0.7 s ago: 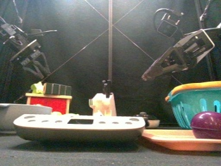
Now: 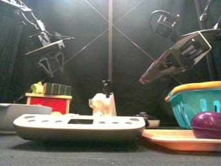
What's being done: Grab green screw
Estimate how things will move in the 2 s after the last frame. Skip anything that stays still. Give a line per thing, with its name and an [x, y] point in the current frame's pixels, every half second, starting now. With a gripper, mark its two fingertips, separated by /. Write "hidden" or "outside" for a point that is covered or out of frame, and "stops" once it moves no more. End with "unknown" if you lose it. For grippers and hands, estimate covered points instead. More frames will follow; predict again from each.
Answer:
robot's left gripper: [51, 72]/[63, 69] [51, 84]/[63, 83] [54, 91]/[66, 91] [55, 91]/[66, 91] [57, 86]/[67, 85]

